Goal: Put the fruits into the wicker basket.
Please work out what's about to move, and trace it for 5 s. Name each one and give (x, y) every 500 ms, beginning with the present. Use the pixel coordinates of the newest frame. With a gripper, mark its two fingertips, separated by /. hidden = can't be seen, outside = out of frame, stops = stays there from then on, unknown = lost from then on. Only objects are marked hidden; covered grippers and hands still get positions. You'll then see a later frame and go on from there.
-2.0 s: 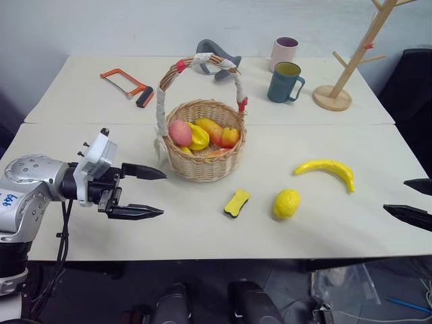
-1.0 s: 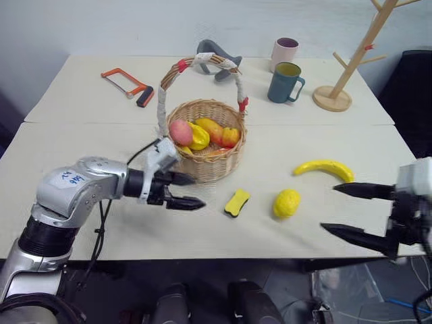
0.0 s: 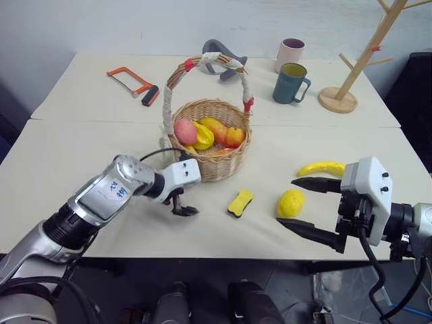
yellow and black sponge eraser: (240, 203) (238, 202) (230, 198) (220, 193) (191, 186) (134, 179) (106, 180) (103, 182) (102, 183) (97, 185) (93, 186)
large yellow lemon: (290, 204) (288, 203) (288, 203) (288, 203) (288, 203) (288, 204) (291, 205) (288, 203) (286, 203) (268, 177) (191, 130)
yellow banana: (332, 171) (329, 171) (329, 171) (329, 171) (329, 171) (329, 171) (332, 171) (329, 171) (328, 170) (322, 168) hidden
wicker basket: (209, 131) (205, 132) (202, 129) (198, 127) (195, 129) (196, 130) (198, 130) (195, 131) (193, 131) (187, 131) (184, 130)
pink peach: (186, 132) (182, 132) (180, 130) (177, 127) (176, 123) (178, 123) (180, 122) (178, 123) (175, 123) (169, 123) (166, 122)
yellow starfruit: (202, 136) (199, 136) (197, 135) (195, 134) (195, 132) (196, 132) (198, 132) (196, 133) (194, 132) (189, 133) (186, 132)
orange mango: (216, 131) (213, 131) (212, 131) (210, 131) (213, 134) (214, 135) (217, 135) (214, 136) (213, 135) (207, 135) (205, 135)
red-yellow pomegranate: (235, 137) (232, 137) (228, 137) (223, 137) (218, 145) (218, 146) (220, 147) (217, 148) (216, 147) (211, 147) (209, 146)
small yellow lemon: (189, 151) (186, 151) (182, 148) (178, 146) (174, 142) (174, 142) (175, 142) (173, 143) (172, 144) (166, 144) (163, 144)
left gripper: (188, 193)/(199, 212) (233, 199)/(244, 220) (222, 194)/(232, 210) (212, 191)/(219, 204) (186, 187)/(191, 198) (130, 182)/(140, 190) (95, 176)/(112, 187) (171, 148)/(170, 186) (215, 149)/(211, 189) (192, 140)/(194, 175) (153, 128)/(161, 156)
right gripper: (290, 182)/(276, 219) (289, 187)/(274, 223) (285, 185)/(271, 221) (281, 182)/(268, 218) (277, 176)/(265, 212) (276, 171)/(265, 205) (283, 166)/(271, 198) (323, 176)/(308, 205) (296, 188)/(279, 207) (276, 161)/(259, 182) (198, 112)/(178, 134)

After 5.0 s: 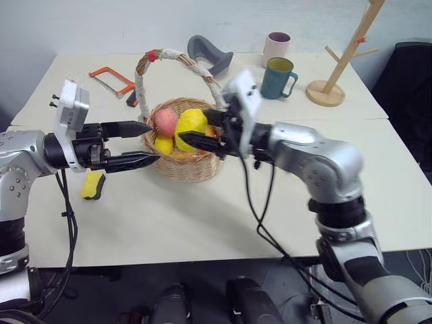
yellow and black sponge eraser: (93, 186) (92, 186) (95, 184) (93, 185) (90, 187) (87, 188) (88, 188) (83, 191) (83, 191) (93, 185) (91, 187)
large yellow lemon: (191, 130) (196, 139) (197, 141) (196, 141) (192, 141) (191, 141) (191, 142) (186, 142) (191, 139) (294, 136) (335, 152)
yellow banana: hidden hidden (321, 166) (317, 164) (305, 156) (194, 123) (185, 131) (182, 132) (186, 129) (293, 124) (336, 141)
wicker basket: (184, 130) (184, 130) (187, 132) (185, 133) (182, 134) (179, 133) (180, 132) (175, 134) (180, 131) (294, 123) (341, 138)
pink peach: (166, 122) (163, 126) (165, 128) (164, 128) (161, 130) (159, 131) (159, 129) (153, 132) (157, 131) (265, 117) (312, 127)
yellow starfruit: (186, 132) (182, 134) (184, 135) (182, 135) (180, 136) (177, 135) (178, 135) (172, 137) (175, 136) (281, 126) (324, 136)
orange mango: (205, 135) (202, 132) (203, 132) (202, 132) (199, 133) (197, 132) (197, 132) (193, 134) (197, 132) hidden hidden
red-yellow pomegranate: (209, 146) (213, 140) (213, 142) (212, 142) (209, 142) (206, 144) (206, 143) (203, 142) (207, 140) (316, 141) (356, 162)
small yellow lemon: (163, 144) (164, 147) (166, 149) (165, 150) (162, 150) (160, 150) (160, 149) (155, 152) (159, 150) hidden (311, 144)
left gripper: (153, 128)/(161, 156) (168, 132)/(175, 163) (212, 134)/(213, 169) (209, 132)/(211, 167) (196, 130)/(200, 163) (145, 125)/(156, 155) (140, 125)/(152, 157) (161, 120)/(170, 152) (163, 124)/(172, 154) (176, 115)/(185, 145) (203, 112)/(207, 144)
right gripper: (198, 112)/(178, 134) (198, 125)/(181, 154) (340, 151)/(315, 171) (336, 160)/(320, 171) (325, 159)/(315, 165) (221, 123)/(212, 130) (191, 116)/(177, 130) (231, 113)/(215, 122) (217, 110)/(212, 117) (340, 114)/(334, 120) (389, 140)/(364, 145)

